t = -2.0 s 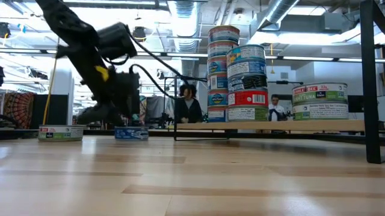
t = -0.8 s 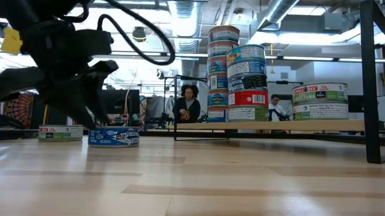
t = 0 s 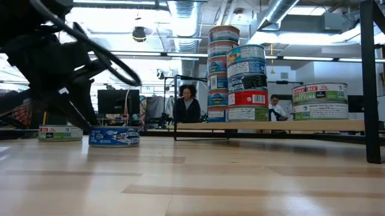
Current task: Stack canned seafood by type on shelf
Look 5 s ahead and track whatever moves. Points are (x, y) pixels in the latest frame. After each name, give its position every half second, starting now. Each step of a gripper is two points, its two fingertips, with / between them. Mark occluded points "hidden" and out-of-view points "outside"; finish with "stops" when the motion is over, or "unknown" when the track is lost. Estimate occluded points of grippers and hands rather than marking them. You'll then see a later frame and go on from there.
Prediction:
blue tuna can: (114, 137) (115, 130) (115, 124) (130, 132) (138, 136) (138, 136) (133, 132) (115, 122) (107, 122) (99, 122) (99, 122)
robot's left gripper: (96, 128)/(92, 132) (90, 138)/(90, 138) (74, 146)/(74, 146) (122, 98)/(117, 101) (125, 118)/(114, 127) (119, 130)/(114, 134) (112, 134)/(112, 134) (104, 139)/(104, 139) (110, 116)/(110, 116) (132, 93)/(115, 103) (114, 109)/(94, 113)

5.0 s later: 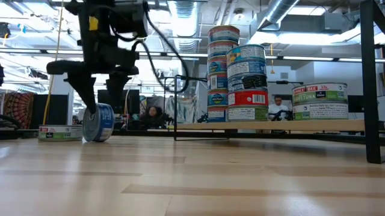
blue tuna can: (99, 122) (103, 122) (131, 104) (201, 24) (222, 0) (226, 0) (230, 1) (234, 3) (241, 23) (242, 35) (245, 41)
robot's left gripper: (114, 109)/(94, 113) (113, 111)/(95, 116) (129, 97)/(121, 98) (187, 32)/(187, 23) outside outside outside (199, 4)/outside (180, 26)/(177, 32) (162, 27)/(161, 35) (161, 28)/(159, 36)
robot's right gripper: outside outside outside outside outside outside outside outside (249, 9)/(251, 22) (244, 27)/(247, 41) (248, 39)/(256, 57)

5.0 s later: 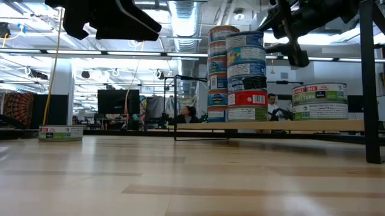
green and white tuna can: (61, 133) (61, 133) (61, 133) (61, 133) (61, 133) (61, 133) (46, 121) (26, 120) (36, 121) (46, 121) (43, 121)
robot's left gripper: (161, 28)/(159, 36) (159, 30)/(158, 38) (151, 31)/(149, 38) (95, 79)/(86, 80) (61, 114)/(50, 126) (45, 131)/(42, 133) (30, 135)/(30, 135) (47, 113)/(46, 113) (79, 70)/(79, 73) (67, 92)/(75, 94) (53, 98)/(64, 96)
robot's right gripper: (248, 39)/(256, 57) (255, 29)/(262, 49) (266, 23)/(272, 42) outside outside outside stops

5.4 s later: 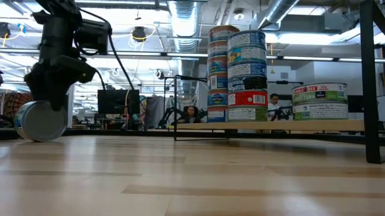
green and white tuna can: (40, 121) (95, 93) (150, 65) (199, 31) (220, 5) (222, 1) (223, 0) (232, 5) (277, 19) (308, 42) (314, 53)
robot's left gripper: (37, 111)/(50, 110) (38, 113)/(42, 111) (130, 77)/(132, 66) (196, 24)/(195, 9) outside outside outside outside (199, 20)/(198, 3) (172, 40)/(156, 20) (165, 42)/(143, 23)
robot's right gripper: outside outside outside outside outside/(262, 7) outside outside outside outside/(267, 10) (295, 26)/(294, 42) (304, 45)/(305, 60)

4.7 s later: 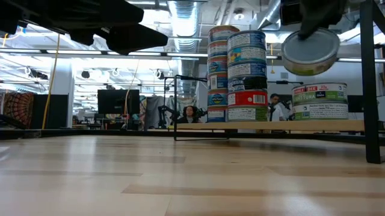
green and white tuna can: (310, 52) (316, 55) (321, 69) (320, 74) stops
robot's left gripper: (166, 41)/(146, 20) (164, 43)/(143, 24) (165, 44)/(145, 28) (164, 46)/(145, 30) (165, 45)/(145, 30) (146, 23)/(124, 0) (123, 44)/(109, 28) (115, 55)/(107, 45) (111, 47)/(102, 40) (104, 63)/(93, 57) (85, 86)/(71, 80)
robot's right gripper: (301, 36)/(301, 51) (305, 40)/(305, 57) (308, 61)/(312, 80) (305, 64)/(313, 87) (309, 62)/(318, 83) (306, 42)/(307, 57) (312, 34)/(315, 49) (299, 32)/(303, 44) (297, 42)/(301, 53) (294, 51)/(299, 61) (293, 64)/(298, 75)

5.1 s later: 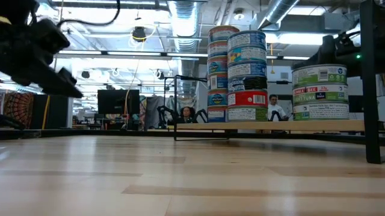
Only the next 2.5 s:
robot's left gripper: (81, 95)/(68, 87) (68, 107)/(54, 102) (74, 77)/(60, 67) stops

